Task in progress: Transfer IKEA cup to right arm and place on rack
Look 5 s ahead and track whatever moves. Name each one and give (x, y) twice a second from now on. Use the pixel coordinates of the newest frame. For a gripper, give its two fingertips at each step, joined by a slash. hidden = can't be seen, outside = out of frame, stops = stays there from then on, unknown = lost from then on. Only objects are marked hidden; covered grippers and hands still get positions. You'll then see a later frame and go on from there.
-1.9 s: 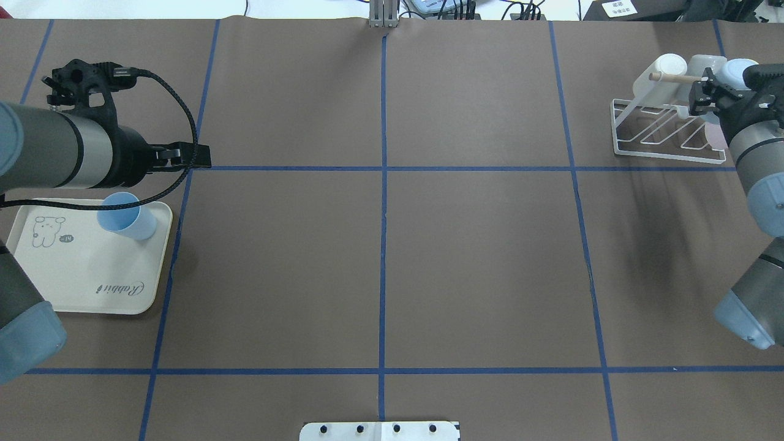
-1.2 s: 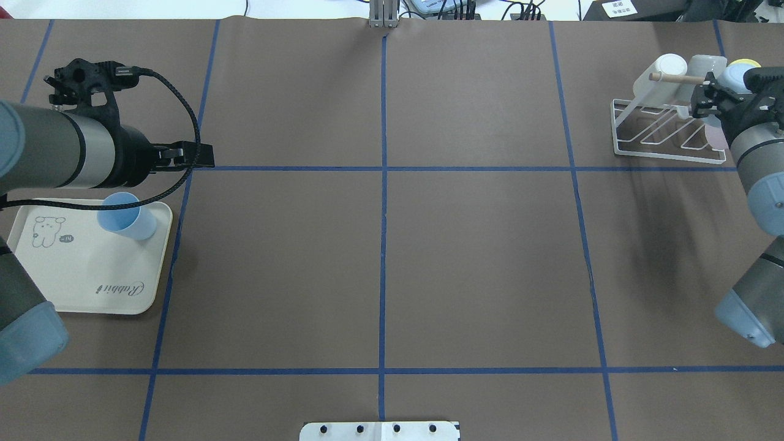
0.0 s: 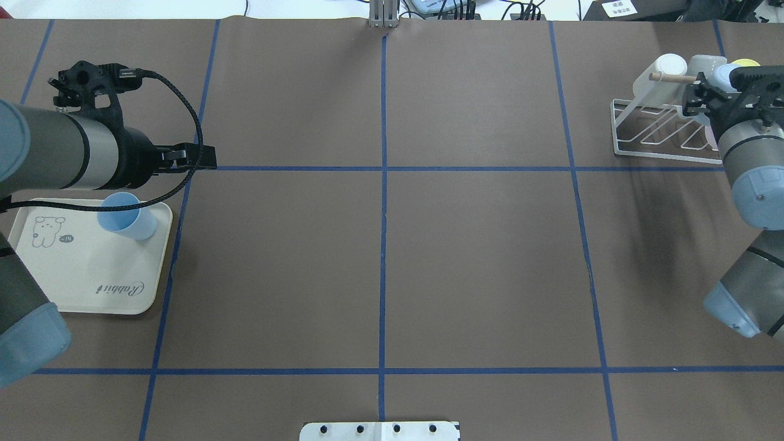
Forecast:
light blue cup: (713, 96) (700, 123) (699, 125) (699, 125) (699, 125) hidden (699, 125) stops
robot's left gripper: (159, 168)/(212, 163) (159, 168)/(212, 162) (156, 166)/(209, 161) (122, 148)/(176, 144) (73, 152)/(128, 156) (65, 181)/(116, 186) (62, 195)/(112, 199) (64, 200)/(112, 203) (72, 207)/(120, 209) (86, 214)/(122, 215) (116, 220)/(118, 220)
robot's right gripper: (701, 77)/(744, 76) (697, 79)/(754, 78) (703, 59)/(760, 60) (687, 37)/(737, 46) (618, 47)/(653, 68) (540, 66)/(568, 94) (518, 74)/(546, 103) stops

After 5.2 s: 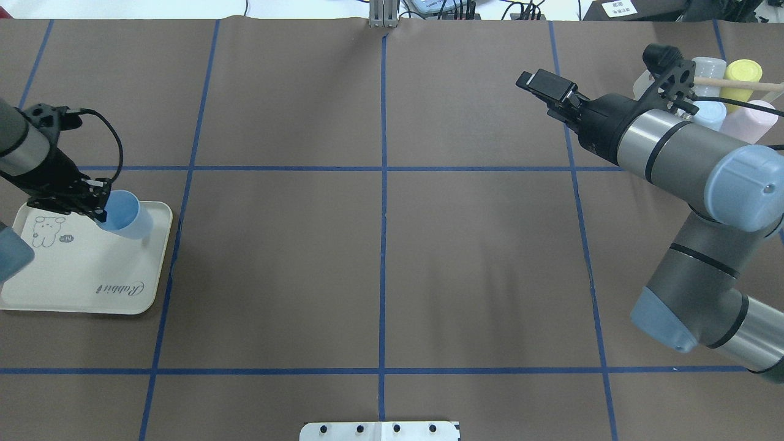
light blue cup: (122, 214) (84, 171) (117, 115) (191, 104) (235, 105) (274, 107) (312, 108) (341, 110) (356, 118) (372, 132) (378, 138)
robot's left gripper: (103, 217)/(104, 217) (54, 180)/(55, 180) (98, 130)/(99, 129) (180, 124)/(181, 123) (217, 121)/(217, 120) (255, 138)/(255, 137) (314, 141)/(313, 140) (339, 142)/(338, 140) (351, 148)/(350, 147) (373, 164)/(372, 162) (378, 166)/(377, 164)
robot's right gripper: (521, 80)/(549, 107) (518, 80)/(546, 107) (503, 72)/(527, 106) (469, 65)/(486, 110) (438, 76)/(448, 125) (404, 68)/(412, 122) (387, 72)/(397, 127) (383, 81)/(394, 134) (379, 89)/(391, 140) stops

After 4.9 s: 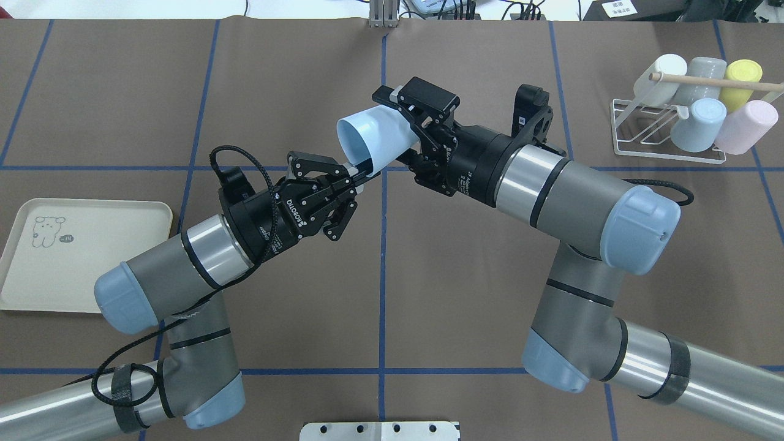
light blue cup: (377, 137) (380, 140) (376, 140) (400, 120) (454, 97) (508, 75) (561, 45) (639, 47) (685, 63) (685, 77) (683, 86)
robot's left gripper: (377, 166)/(376, 164) (381, 169)/(380, 168) (385, 179)/(374, 152) (376, 193)/(355, 138) (346, 197)/(340, 161) (310, 184)/(331, 170) (262, 164)/(296, 156) (201, 159)/(241, 155) (165, 149)/(211, 146) stops
robot's right gripper: (377, 94)/(389, 145) (377, 95)/(389, 145) (377, 99)/(385, 136) (400, 76)/(407, 114) (456, 48)/(468, 77) (506, 46)/(527, 65) (552, 20)/(582, 35) (629, 22)/(667, 30) (678, 42)/(721, 47) (678, 58)/(721, 62) (669, 71)/(711, 75)

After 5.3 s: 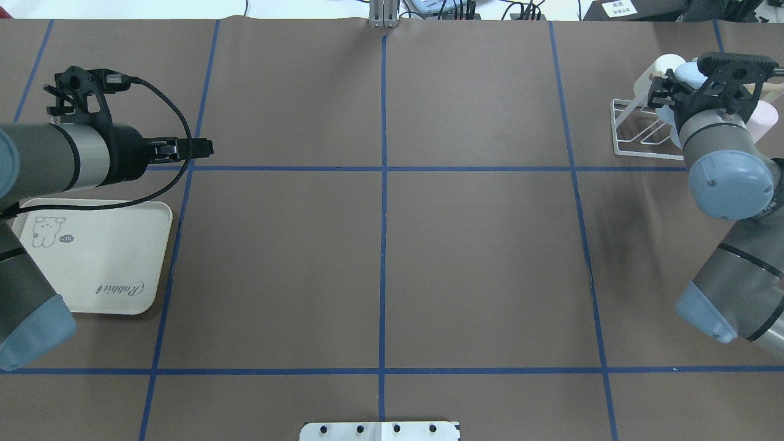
light blue cup: (681, 92) (677, 96) (673, 100) (670, 103) (670, 106) (670, 109) (662, 122) stops
robot's left gripper: (163, 149)/(210, 147) (163, 149)/(210, 148) (162, 150)/(209, 148) (162, 150)/(209, 148) (163, 150)/(210, 148) (163, 150)/(210, 148) (164, 151)/(210, 149) (160, 149)/(207, 148) (86, 118)/(138, 130) outside/(15, 134) outside
robot's right gripper: (669, 75)/(710, 78) (669, 78)/(709, 81) (664, 82)/(704, 86) (660, 87)/(700, 90) (661, 89)/(700, 91) (663, 92)/(702, 95) (656, 94)/(710, 98) (651, 78)/(707, 81) (693, 67)/(756, 59) (774, 93)/outside outside

